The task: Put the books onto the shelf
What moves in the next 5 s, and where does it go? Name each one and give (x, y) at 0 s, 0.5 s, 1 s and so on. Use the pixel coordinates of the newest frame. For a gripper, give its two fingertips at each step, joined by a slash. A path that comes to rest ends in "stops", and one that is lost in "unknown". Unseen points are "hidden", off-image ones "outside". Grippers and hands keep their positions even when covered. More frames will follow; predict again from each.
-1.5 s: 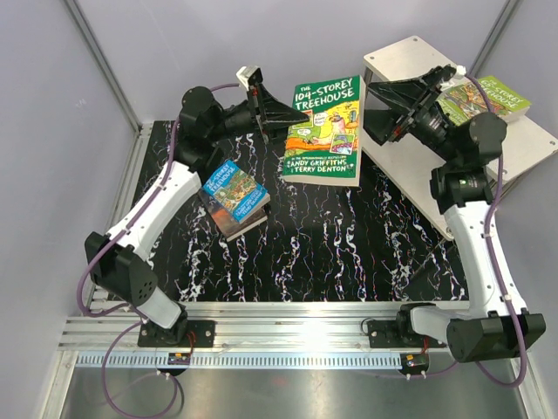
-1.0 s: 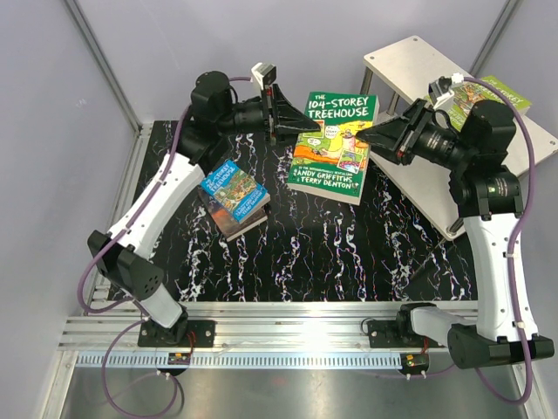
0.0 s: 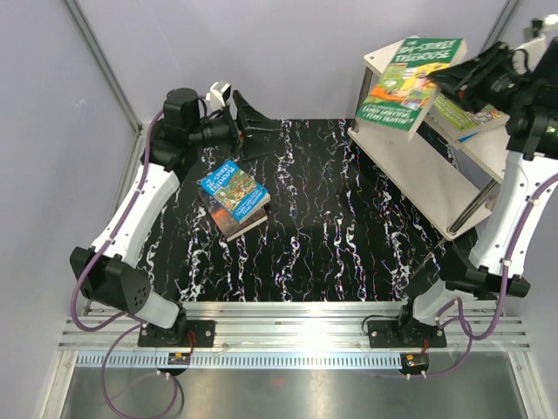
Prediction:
green 104-Storey Treehouse book: (412, 86) (445, 91) (479, 96) (486, 100) (485, 104) stops
blue 26-Storey Treehouse book: (235, 191) (235, 191) (235, 191) (235, 191) (235, 191) (235, 191) (235, 191) (235, 191) (239, 189) (245, 191) (263, 195)
robot's left gripper: (275, 148)/(281, 127) (267, 168)/(275, 148) (267, 171)/(276, 152) (268, 174)/(276, 155) (263, 179)/(274, 160) (241, 187)/(258, 165) (217, 203)/(239, 184) (209, 202)/(232, 187) (217, 199)/(240, 185) (223, 190)/(245, 177) (223, 190)/(245, 177)
robot's right gripper: (431, 76)/(434, 82) (508, 75)/(507, 83) (506, 96)/(505, 105) (508, 94)/(505, 131) (498, 101)/(504, 138) (395, 154)/(417, 174) (304, 179)/(329, 190) (268, 161)/(284, 175) (263, 171)/(275, 188) (255, 194)/(263, 203) (269, 212)/(271, 214)

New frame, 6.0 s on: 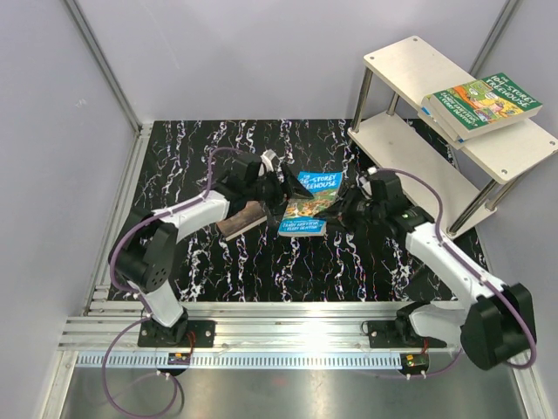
green 104-Storey Treehouse book: (485, 105) (485, 105) (485, 105) (485, 105) (485, 105) (485, 105) (490, 104) stops
blue 26-Storey Treehouse book: (310, 203) (340, 195) (367, 185) (385, 191) (394, 207) (405, 210) (412, 200) (409, 190) stops
robot's left gripper: (297, 208)/(312, 196) (334, 189)/(335, 186) (357, 175)/(359, 171) (384, 185)/(385, 181) (388, 195)/(392, 186) (355, 185)/(359, 169) (352, 201)/(356, 186) (354, 204)/(356, 190) (367, 201)/(373, 189) (378, 198)/(381, 194) (380, 196)/(383, 193)
robot's right gripper: (316, 218)/(319, 222) (343, 215)/(346, 219) (360, 202)/(363, 206) (383, 208)/(387, 213) (389, 215)/(393, 221) (405, 221)/(409, 227) (413, 207)/(416, 213) (402, 201)/(402, 207) (402, 199)/(402, 205) (400, 202)/(400, 208) (394, 193)/(396, 221)

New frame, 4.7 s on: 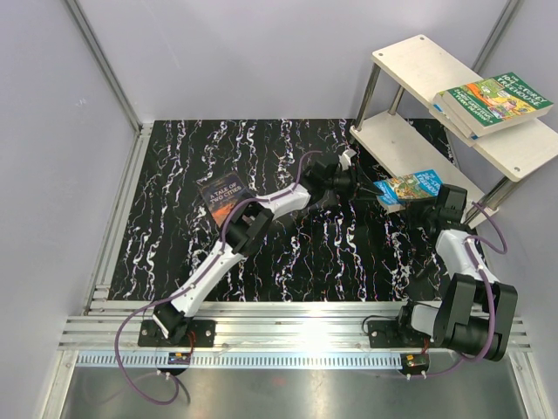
green 104-Storey Treehouse book: (496, 103) (490, 104) (485, 105) stops
blue 26-Storey Treehouse book: (410, 189) (410, 185) (405, 174) (381, 141) stops
dark Tale of Two Cities book: (232, 206) (232, 206) (232, 206) (232, 206) (232, 206) (232, 206) (232, 206) (232, 207) (231, 207) (233, 209) (243, 207)
robot's left gripper: (379, 197)/(381, 194) (382, 195)/(384, 192) (377, 181)/(379, 177) (353, 165)/(359, 147) (342, 166)/(348, 147) (290, 166)/(302, 148) (225, 206)/(244, 188) (199, 232)/(220, 214) (206, 215)/(226, 198) (220, 196)/(236, 182) (224, 209)/(240, 195)
robot's right gripper: (400, 202)/(400, 208) (391, 194)/(393, 223) (398, 191)/(405, 221) (393, 206)/(405, 235) (389, 207)/(400, 235) (367, 212)/(384, 235) (295, 204)/(322, 212) (263, 202)/(287, 206) (244, 198)/(264, 206) (239, 222)/(250, 229) (251, 209)/(260, 215)

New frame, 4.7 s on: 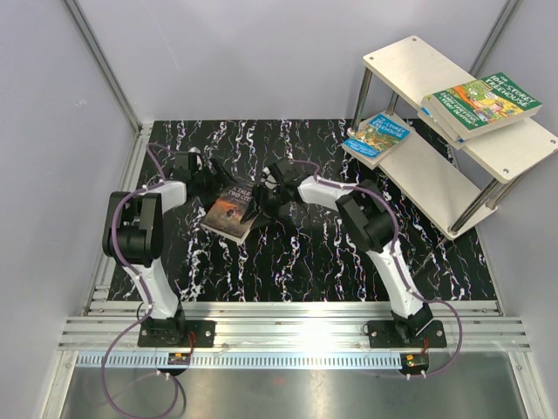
dark Tale of Two Cities book: (235, 210) (251, 204) (255, 214) (269, 223) (263, 223) (262, 221) (260, 210) (259, 196) (264, 194) (274, 203) (293, 203)
robot's left gripper: (221, 198)/(238, 184) (231, 215)/(247, 200) (233, 218)/(249, 202) (234, 227)/(251, 211) (244, 226)/(255, 208) (252, 210)/(253, 207) (252, 195)/(254, 191) (251, 178)/(252, 174) (248, 177)/(248, 173) (267, 183)/(269, 179) (267, 187)/(289, 173)
robot's right gripper: (242, 223)/(251, 228) (257, 196)/(265, 202) (266, 220)/(269, 221) (277, 224)/(280, 225) (273, 220)/(276, 223) (270, 222)/(272, 225) (270, 223)/(289, 236) (273, 211)/(281, 230) (277, 197)/(276, 201) (291, 213)/(292, 217) (307, 236)/(309, 239)

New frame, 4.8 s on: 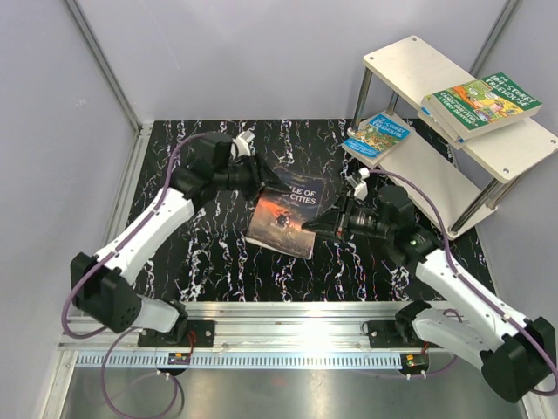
dark Tale of Two Cities book: (287, 212) (306, 185) (326, 158) (346, 147) (366, 137) (379, 131) (380, 132) (380, 132) (380, 132) (382, 131) (386, 130)
robot's left gripper: (284, 194)/(289, 188) (221, 201)/(247, 189) (205, 228)/(233, 221) (209, 234)/(238, 228) (224, 227)/(253, 219) (232, 221)/(260, 212) (234, 219)/(262, 209) (237, 217)/(265, 208) (232, 219)/(260, 211) (220, 226)/(249, 217) (223, 228)/(252, 219)
robot's right gripper: (303, 228)/(305, 230) (324, 223)/(326, 228) (326, 165)/(327, 170) (357, 144)/(357, 149) (375, 142)/(375, 147) (378, 130)/(381, 151) (376, 148)/(381, 172) (343, 175)/(343, 175) (340, 156)/(340, 156) (347, 154)/(347, 154) (351, 153)/(351, 153)

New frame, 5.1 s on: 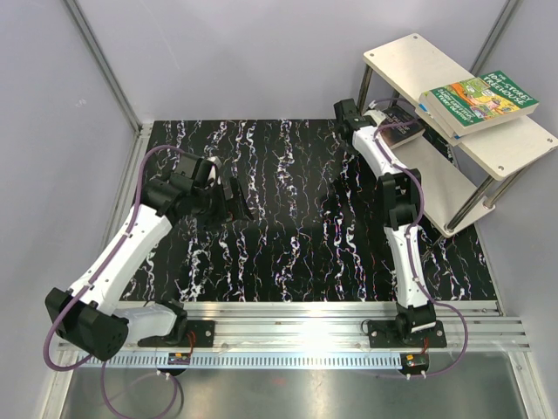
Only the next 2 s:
robot's left gripper: (223, 228)/(252, 218) (224, 227)/(253, 218) (225, 225)/(253, 215) (210, 217)/(239, 209) (195, 234)/(224, 225)
robot's right gripper: (352, 152)/(352, 152) (345, 157)/(345, 157) (283, 175)/(296, 177) (286, 177)/(318, 176) (369, 201)/(397, 211)

